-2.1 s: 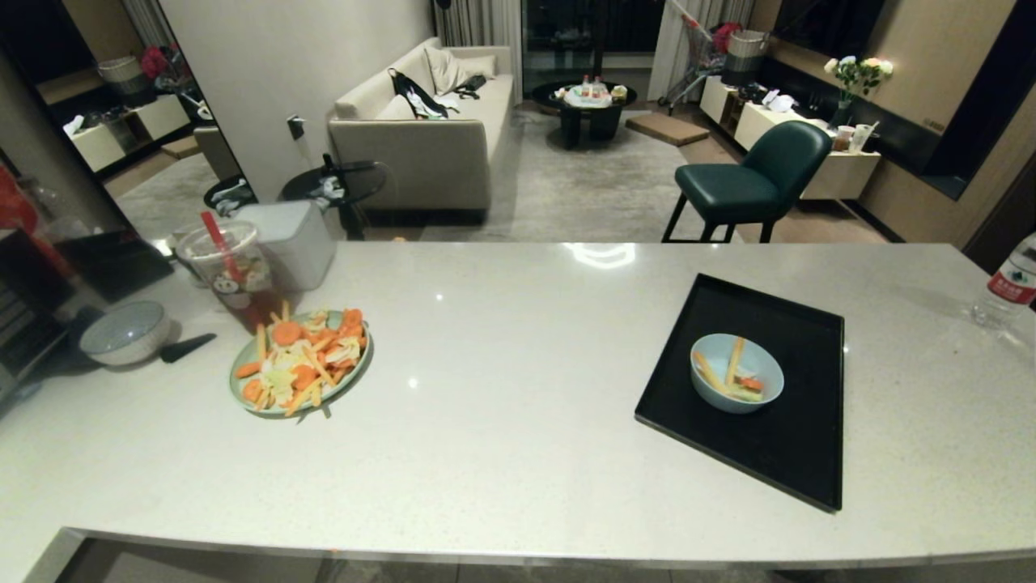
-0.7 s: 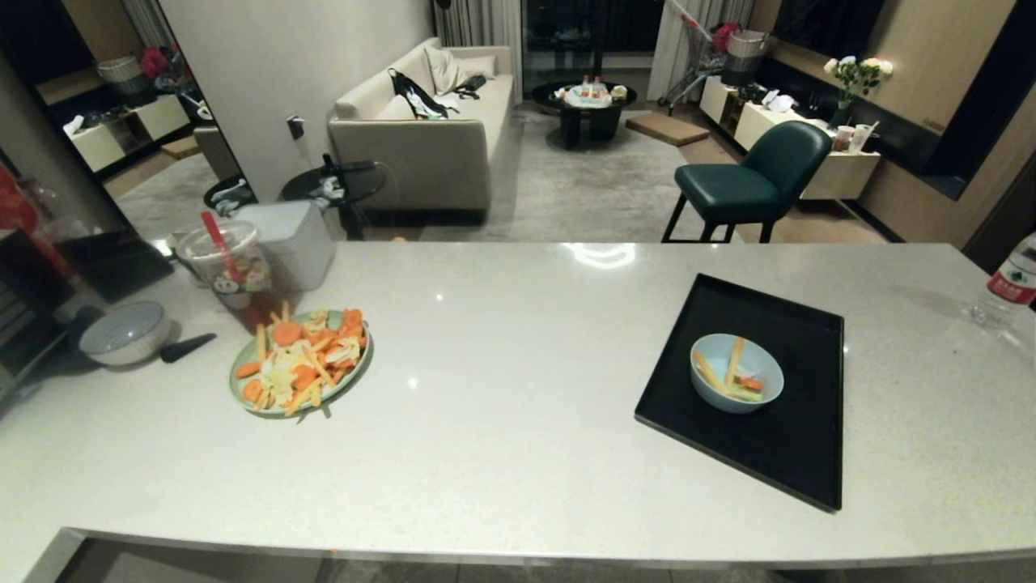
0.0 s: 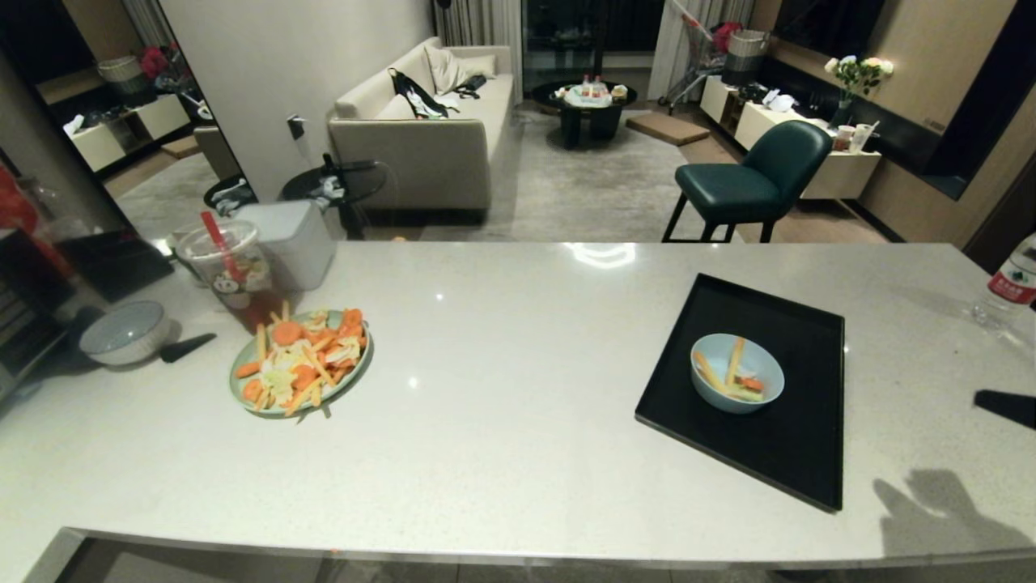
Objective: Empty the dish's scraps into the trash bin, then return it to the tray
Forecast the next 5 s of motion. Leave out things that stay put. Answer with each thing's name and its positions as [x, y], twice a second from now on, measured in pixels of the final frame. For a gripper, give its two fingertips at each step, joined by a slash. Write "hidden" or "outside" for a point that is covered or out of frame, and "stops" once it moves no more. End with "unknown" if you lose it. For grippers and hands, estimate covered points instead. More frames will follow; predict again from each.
robot's right gripper: [973, 396]/[975, 397] [807, 340]/[808, 341] [749, 370]/[769, 377] [732, 355]/[789, 377] [765, 347]/[837, 376] [759, 374]/[837, 404] [744, 372]/[818, 405] [740, 381]/[814, 413] [751, 392]/[790, 409] [764, 401]/[767, 402] [767, 398]/[769, 399]

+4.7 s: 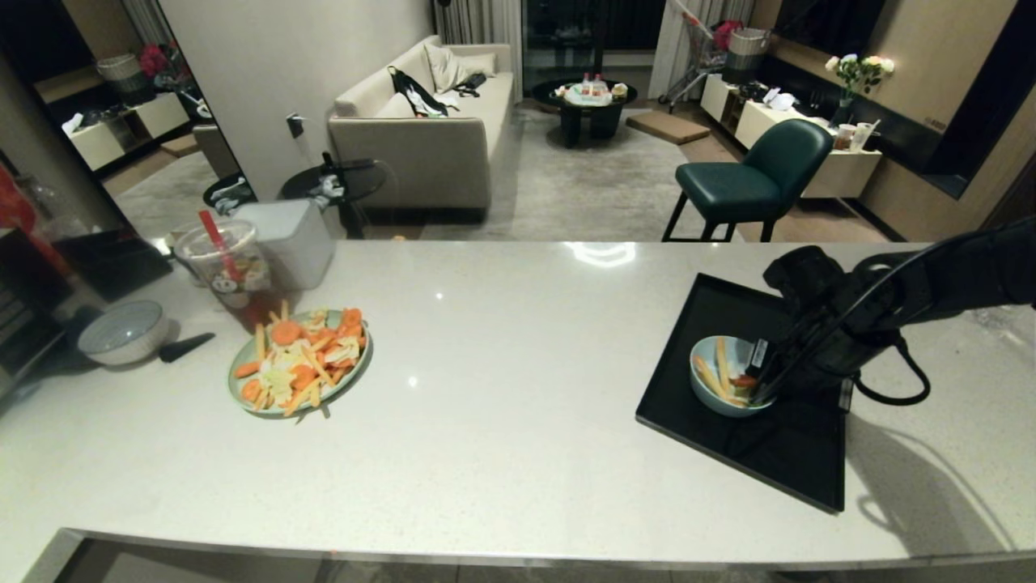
light blue bowl: [735, 376] [746, 392] [758, 409] [829, 499] [894, 576] [901, 581] [897, 580] [897, 581] [900, 581] [898, 581] [890, 581]
vegetable scraps: [727, 381] [740, 400] [753, 419] [819, 501] [876, 570] [880, 571] [876, 571] [865, 570] [858, 569] [854, 571] [845, 573]
robot's right gripper: [764, 400]/[766, 401] [770, 395]/[773, 396] [791, 416]/[794, 417] [885, 546]/[888, 548] outside outside outside outside outside outside outside

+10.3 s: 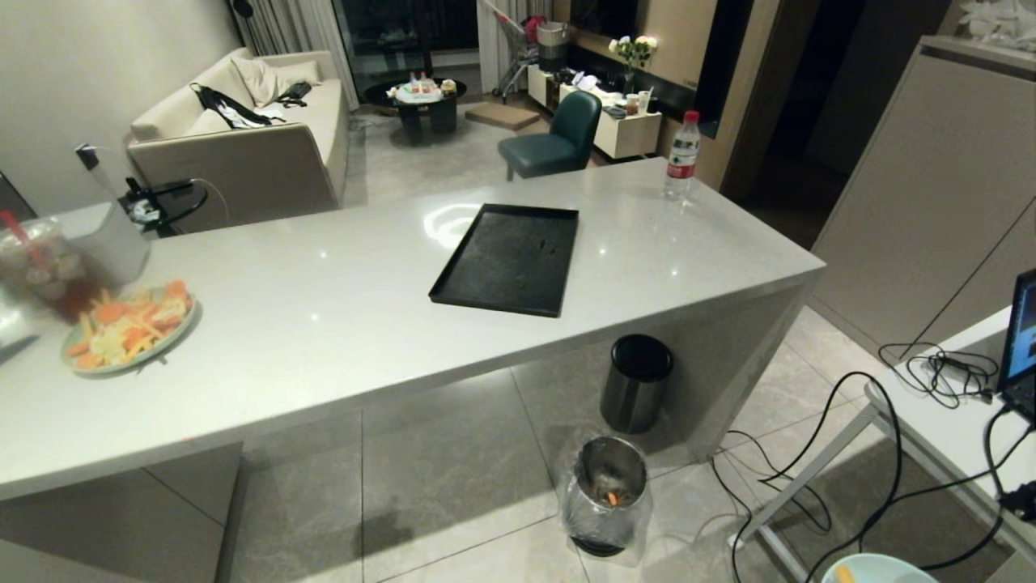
light blue bowl: [885, 581] hidden hidden hidden hidden hidden hidden hidden [864, 581] stops

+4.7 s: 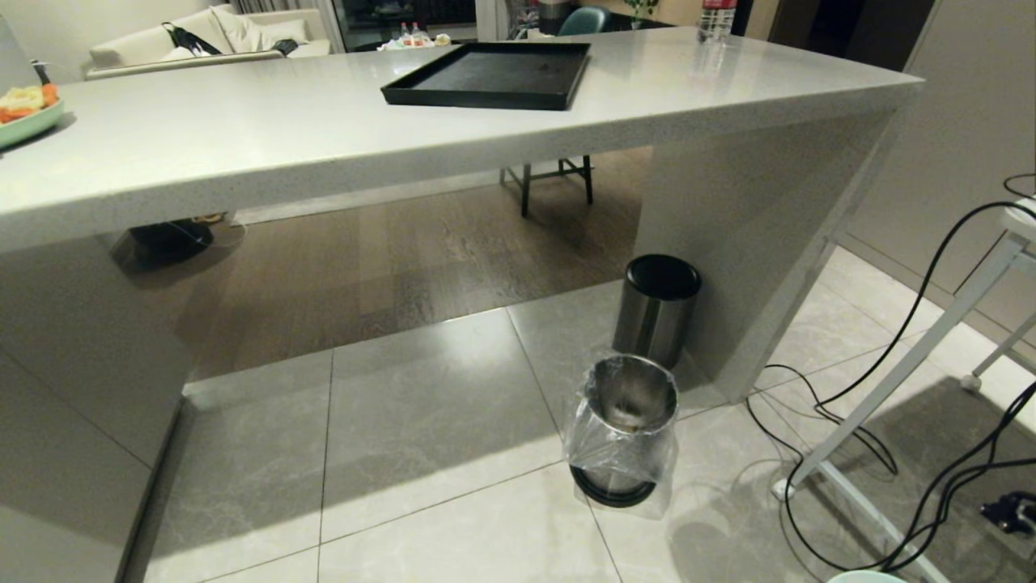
light blue bowl: [868, 581] [875, 581] [883, 581] [891, 579] [884, 568] [872, 560] [866, 559] [862, 546] [849, 464] [841, 364] [830, 283]
vegetable scraps: hidden hidden hidden [866, 572] [859, 567] [848, 561] [844, 560] [841, 550] [837, 468] [834, 367] [824, 283]
robot's right gripper: outside outside outside outside outside [909, 579]/[913, 580] [904, 580]/[908, 581] [902, 575]/[906, 575] [887, 476]/[890, 477] [893, 362]/[897, 363] [883, 282]/[886, 282]

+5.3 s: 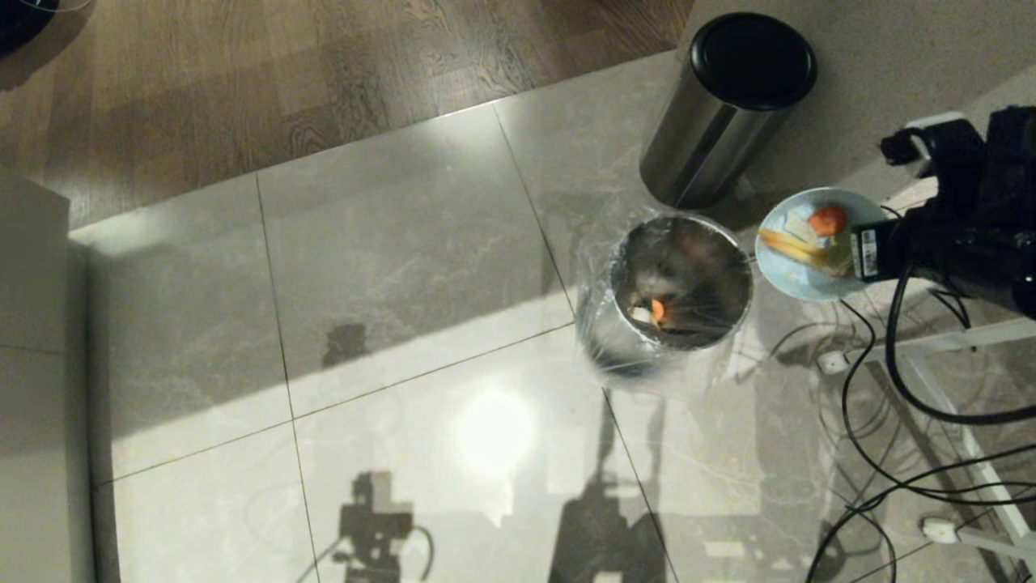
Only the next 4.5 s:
light blue bowl: [821, 245] [769, 208] [728, 212] [716, 225] [715, 234] [718, 238] [712, 231] [723, 226] [713, 194] [703, 162]
vegetable scraps: [814, 241] [759, 208] [715, 212] [707, 239] [708, 250] [712, 249] [709, 247] [720, 242] [691, 259] [661, 275]
robot's right gripper: [869, 232]/[873, 231] [805, 180]/[808, 179] [772, 179]/[775, 177] [754, 172]/[756, 169] [745, 206]/[747, 204] [744, 201]/[746, 199] [738, 195]/[740, 193] [749, 190]/[751, 188] [747, 159]/[749, 157] [728, 111]/[730, 108]

